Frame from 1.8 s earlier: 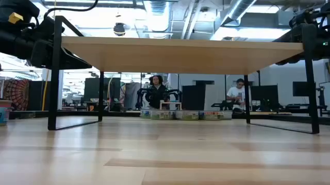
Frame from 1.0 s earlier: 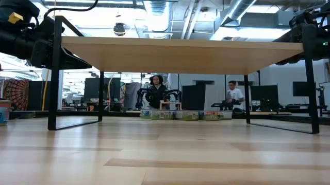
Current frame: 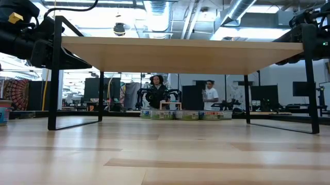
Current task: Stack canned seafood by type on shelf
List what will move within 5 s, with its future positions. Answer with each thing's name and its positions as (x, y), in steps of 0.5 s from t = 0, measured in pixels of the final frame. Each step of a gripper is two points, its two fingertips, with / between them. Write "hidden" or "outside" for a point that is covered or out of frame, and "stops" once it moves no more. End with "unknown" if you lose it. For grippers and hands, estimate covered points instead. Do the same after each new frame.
robot's left gripper: (94, 66)/(91, 67) (94, 66)/(91, 67) (95, 60)/(93, 55) (96, 56)/(97, 48) (94, 60)/(97, 50) (95, 25)/(89, 12) (99, 4)/outside outside (133, 20)/(135, 14) (144, 60)/(147, 56) (141, 87)/(144, 83)
robot's right gripper: (256, 51)/(252, 56) (256, 51)/(252, 56) (256, 51)/(252, 56) (256, 51)/(252, 56) (256, 46)/(253, 60) (265, 9)/(261, 24) (251, 2)/(250, 16) (238, 5)/(240, 18) (229, 42)/(234, 52) (221, 48)/(226, 56) (226, 37)/(228, 46)

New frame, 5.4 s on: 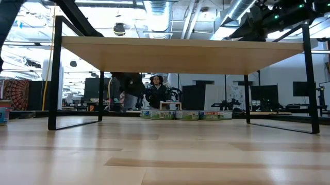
green-labelled tuna can: (151, 114) (149, 114) (147, 114) (144, 114) (132, 114) (121, 114) (116, 114) (119, 110) (123, 106) stops
robot's left gripper: (145, 97)/(148, 94) (141, 106)/(145, 106) (142, 111)/(145, 111) (127, 115)/(130, 115) (117, 100)/(120, 100) (112, 110)/(116, 108) (113, 111)/(114, 110) (109, 112)/(109, 112) (103, 114)/(103, 114) (108, 99)/(108, 99) (120, 82)/(117, 87)
robot's right gripper: (229, 37)/(233, 45) (228, 31)/(232, 38) (227, 28)/(230, 36) (227, 28)/(230, 36) (227, 28)/(230, 36) (227, 28)/(230, 36) (227, 28)/(230, 36) (227, 28)/(230, 36) (227, 28)/(230, 36) (227, 28)/(230, 36) (223, 32)/(226, 39)

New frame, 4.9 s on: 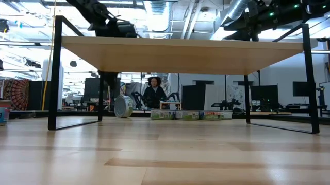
green-labelled tuna can: (124, 106) (124, 106) (124, 106) (124, 106) (120, 106) (113, 105) (121, 97) (132, 70) (132, 33) (123, 36) (119, 42)
robot's left gripper: (118, 83)/(116, 89) (129, 88)/(122, 91) (133, 91)/(124, 93) (135, 93)/(124, 95) (128, 101)/(120, 102) (120, 101)/(115, 101) (124, 97)/(119, 98) (152, 56)/(151, 54) (145, 25)/(144, 14) (134, 39)/(135, 25) (140, 58)/(141, 41)
robot's right gripper: (223, 30)/(226, 38) (223, 31)/(226, 39) (223, 31)/(226, 39) (222, 26)/(223, 34) (221, 24)/(223, 33) (221, 24)/(223, 33) (223, 29)/(224, 37) (223, 30)/(224, 38) (225, 22)/(226, 31) (225, 18)/(224, 28) (225, 18)/(224, 28)

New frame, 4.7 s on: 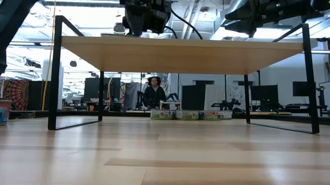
green-labelled tuna can: (162, 115) (162, 115) (162, 115) (162, 115) (162, 115) (162, 115) (162, 115) (156, 114) (146, 113) (140, 110) (134, 107)
robot's left gripper: (136, 51)/(138, 35) (150, 59)/(152, 45) (153, 80)/(158, 74) (154, 93)/(158, 91) (151, 97)/(154, 98) (160, 92)/(162, 97) (161, 104)/(162, 108) (150, 109)/(152, 109) (137, 114)/(137, 114) (127, 113)/(127, 113) (126, 89)/(127, 89)
robot's right gripper: (225, 18)/(224, 28) (225, 18)/(224, 28) (226, 25)/(226, 34) (225, 24)/(226, 33) (226, 25)/(226, 35) (227, 29)/(227, 37) (227, 29)/(228, 38) (227, 29)/(228, 37) (227, 28)/(227, 37) (226, 28)/(227, 37) (226, 25)/(226, 34)

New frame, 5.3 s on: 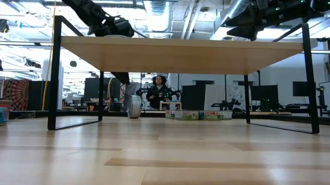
green-labelled tuna can: (134, 107) (135, 107) (135, 107) (135, 107) (134, 107) (132, 106) (130, 106) hidden (148, 12) (140, 15) (127, 21)
robot's left gripper: (126, 82)/(130, 83) (129, 78)/(133, 78) (139, 78)/(130, 79) (143, 79)/(130, 80) (146, 89)/(131, 89) (142, 103)/(127, 102) (134, 101)/(128, 101) (158, 58)/(157, 57) (153, 22)/(153, 12) (148, 12)/(148, 1) (125, 16)/(124, 4)

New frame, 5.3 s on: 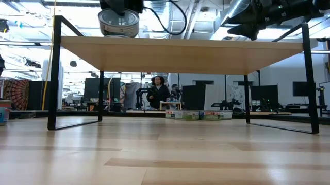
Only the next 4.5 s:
green-labelled tuna can: (119, 24) (124, 28) (121, 30) stops
green-labelled tuna can: (176, 115) (176, 115) (176, 115) (176, 115) (176, 115) (176, 115) (176, 115) (175, 114) (165, 111) (156, 109)
robot's left gripper: (125, 26)/(125, 14) (128, 37)/(131, 22) (131, 36)/(133, 16) (134, 34)/(135, 28) (153, 66)/(156, 62) (167, 96)/(169, 93) (169, 101)/(168, 103) (168, 109)/(164, 114) (165, 111)/(164, 112) (157, 115)/(157, 115)
robot's right gripper: (227, 22)/(227, 32) (227, 23)/(227, 33) (227, 23)/(227, 33) (227, 23)/(227, 33) (227, 24)/(227, 33) (229, 31)/(230, 39) stops

